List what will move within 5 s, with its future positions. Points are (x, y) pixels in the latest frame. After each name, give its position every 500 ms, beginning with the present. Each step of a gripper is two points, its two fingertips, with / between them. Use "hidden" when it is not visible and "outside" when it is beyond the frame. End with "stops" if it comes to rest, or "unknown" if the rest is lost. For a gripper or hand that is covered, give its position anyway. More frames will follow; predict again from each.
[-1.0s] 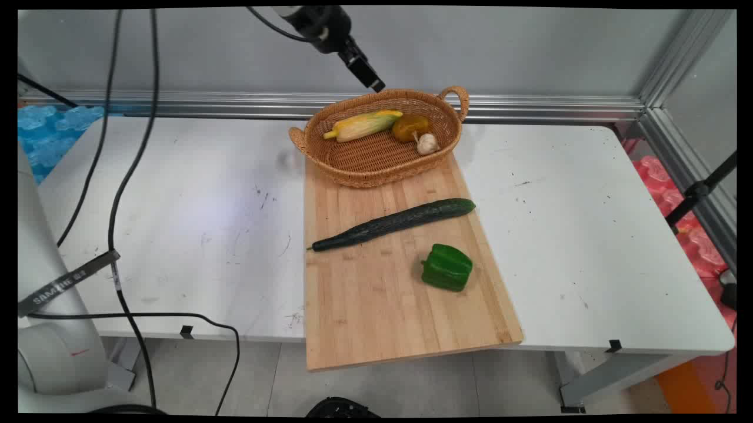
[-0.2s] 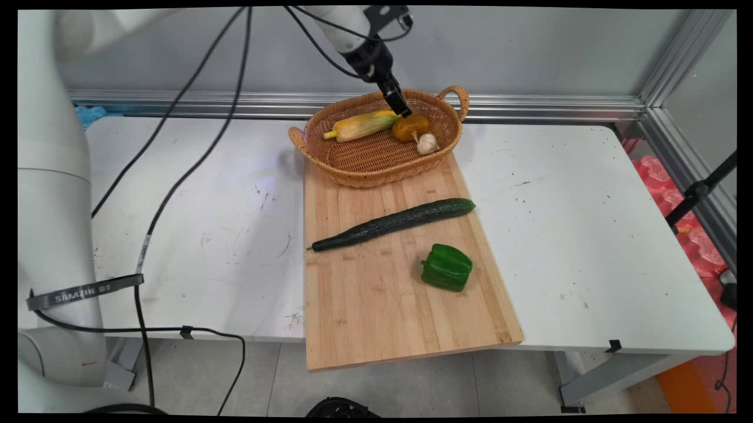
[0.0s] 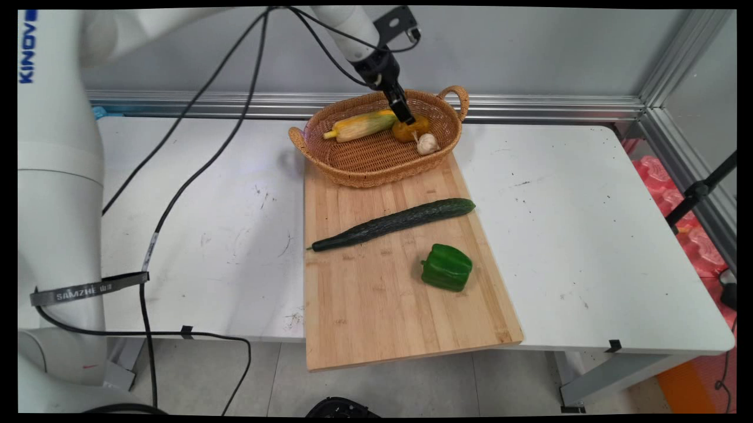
yellow-brown potato: (412, 128) (412, 128) (412, 127) (411, 116) (412, 93) (406, 87) (393, 120) (381, 169) (371, 225) (375, 262) (373, 277)
black two-finger gripper: (411, 122)/(406, 110) (412, 134)/(406, 115) (414, 139)/(408, 119) (412, 127)/(406, 108) (413, 108)/(408, 86) (408, 103)/(403, 78) (390, 141)/(391, 110) (375, 191)/(380, 156) (364, 248)/(373, 211) (369, 284)/(376, 248) (368, 298)/(375, 263)

